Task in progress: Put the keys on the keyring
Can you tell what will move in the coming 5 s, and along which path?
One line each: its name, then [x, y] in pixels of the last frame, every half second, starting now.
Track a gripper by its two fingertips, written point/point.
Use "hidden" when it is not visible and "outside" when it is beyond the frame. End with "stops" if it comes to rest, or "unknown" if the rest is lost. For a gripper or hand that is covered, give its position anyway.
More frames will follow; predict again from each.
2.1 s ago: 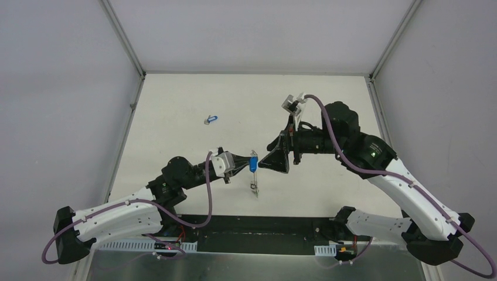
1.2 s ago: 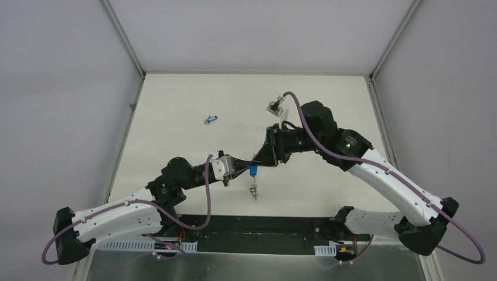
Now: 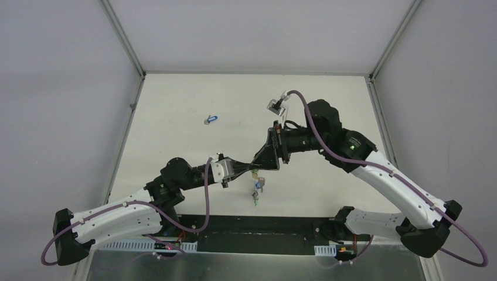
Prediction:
key with blue tag: [259, 184] [267, 190] [273, 194] stops
large metal keyring with tagged keys: [256, 184] [252, 185] [251, 187] [257, 186] [258, 187] [260, 189] [270, 188] [274, 190] [274, 192] [273, 192] [269, 187]
robot's left gripper: [253, 165]/[253, 165] [251, 165]/[251, 165] [251, 169]/[251, 169] [257, 171]/[257, 171] [257, 172]/[257, 172] [256, 169]/[258, 177] [257, 168]/[259, 178] [264, 171]/[264, 175] [266, 173]/[267, 176] stops
robot's right gripper: [249, 165]/[254, 158] [258, 157]/[269, 152] [266, 170]/[271, 156] [266, 174]/[264, 163] [255, 175]/[255, 171] [256, 172]/[256, 172] [265, 171]/[265, 171] [268, 175]/[268, 175] [267, 174]/[267, 174] [266, 173]/[266, 173] [265, 178]/[267, 165]

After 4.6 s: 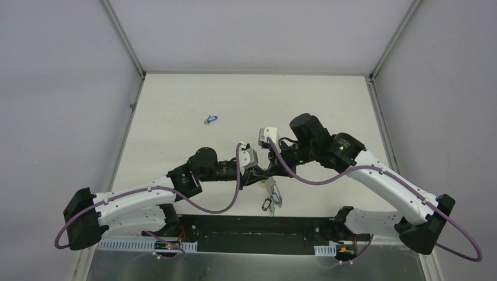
large metal keyring with tagged keys: [273, 192] [268, 185] [263, 179] [259, 180] [263, 181] [259, 185] [258, 185] [257, 187] [259, 188] [264, 190] [268, 192]
robot's left gripper: [269, 174]/[269, 175] [266, 172]/[266, 172] [260, 164]/[260, 164] [261, 164]/[261, 164] [260, 162]/[260, 162] [257, 167]/[257, 167] [259, 170]/[259, 170] [259, 171]/[259, 171] [255, 166]/[257, 175] [259, 169]/[261, 176] [265, 168]/[266, 174]
robot's right gripper: [266, 173]/[266, 173] [266, 178]/[270, 162] [264, 180]/[266, 171] [265, 176]/[265, 176] [263, 191]/[263, 172] [264, 176]/[266, 164] [259, 172]/[259, 166] [258, 169]/[258, 169] [260, 172]/[260, 172] [266, 171]/[266, 171] [268, 173]/[268, 173]

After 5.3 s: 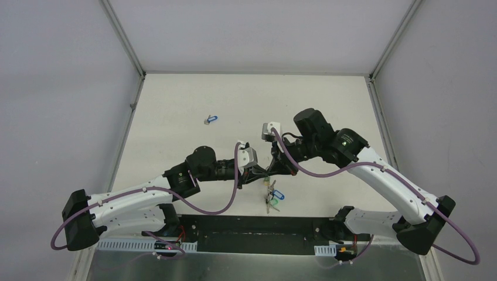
large metal keyring with tagged keys: [269, 193] [266, 189] [263, 188] [260, 188] [261, 188] [262, 187] [273, 172] [290, 148] [304, 161] [305, 166] [306, 166]
robot's left gripper: [268, 172]/[268, 172] [263, 172]/[263, 172] [260, 172]/[260, 172] [261, 173]/[261, 173] [256, 166]/[257, 186] [247, 165]/[249, 196] [233, 158]/[248, 174] [236, 168]/[253, 180] [263, 182]/[267, 198] [275, 185]/[274, 195] [275, 188]/[275, 193]
robot's right gripper: [268, 173]/[268, 173] [271, 183]/[273, 167] [265, 174]/[265, 165] [261, 174]/[261, 174] [267, 179]/[267, 179] [271, 181]/[271, 181] [267, 146]/[267, 146] [300, 128]/[300, 128] [307, 142]/[307, 142] [307, 146]/[307, 146] [308, 146]/[308, 146]

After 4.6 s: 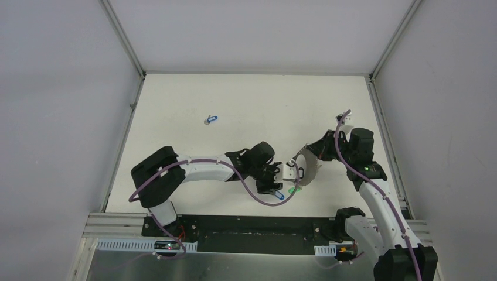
key with blue tag: [276, 193] [275, 193] [273, 193] [267, 191] [260, 179] [255, 163] [259, 167] [263, 170] [267, 170] [270, 172] [271, 174]
large metal keyring with tagged keys: [305, 166] [306, 167] [305, 167] [304, 168] [297, 166] [287, 164] [280, 173] [274, 182] [272, 186] stops
robot's left gripper: [277, 184]/[276, 194] [275, 189]/[275, 191] [271, 190]/[271, 190] [264, 188]/[264, 188] [260, 174]/[260, 174] [252, 155]/[252, 155] [255, 160]/[255, 160] [263, 166]/[263, 166] [268, 163]/[268, 163] [271, 165]/[271, 165] [273, 168]/[273, 168]
robot's right gripper: [307, 146]/[307, 146] [308, 147]/[308, 147] [308, 147]/[308, 147] [307, 148]/[307, 148] [301, 149]/[301, 149] [290, 154]/[290, 154] [277, 164]/[277, 164] [277, 169]/[277, 169] [275, 173]/[275, 173] stops

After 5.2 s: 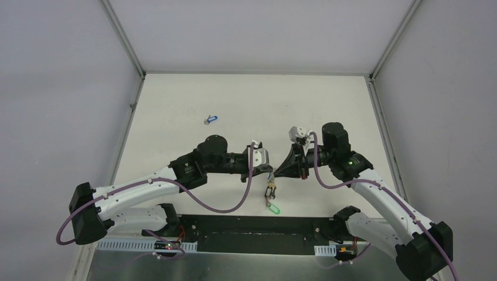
key with blue tag: [271, 175] [270, 175] [270, 175] [271, 176] [267, 180] [263, 183] [261, 186] [262, 187] [263, 184] [259, 164] [257, 169]
robot's left gripper: [273, 169]/[273, 169] [272, 170]/[272, 170] [272, 170]/[272, 170] [270, 172]/[270, 172] [267, 170]/[267, 172] [244, 158]/[259, 172] [245, 172]/[257, 173] [262, 180]/[266, 180] [263, 181]/[263, 181] [255, 156]/[255, 156] [259, 160]/[259, 160]
robot's right gripper: [273, 174]/[273, 174] [273, 174]/[273, 174] [273, 175]/[273, 175] [273, 175]/[273, 175] [273, 175]/[273, 175] [279, 174]/[279, 174] [286, 175]/[286, 175] [287, 176]/[287, 176] [286, 176]/[286, 176] [284, 178]/[284, 178] [280, 180]/[280, 180]

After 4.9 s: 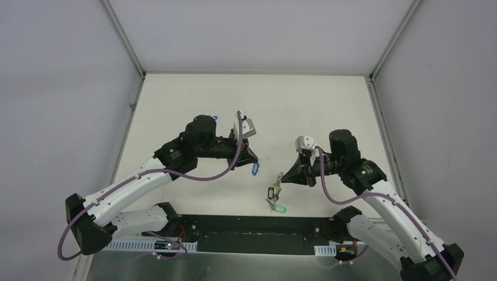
key with blue tag: [256, 168] [266, 176] [273, 183] [274, 184] [273, 184] [272, 183] [275, 183] [274, 185] [273, 185] hidden hidden
robot's left gripper: [258, 159]/[258, 159] [271, 175]/[271, 175] [274, 176]/[274, 176] [277, 178]/[277, 178] [276, 176]/[276, 176] [277, 179]/[277, 179] [277, 182]/[277, 182] [276, 183]/[276, 183] [275, 184]/[275, 184] [273, 187]/[273, 187] [274, 190]/[274, 190]

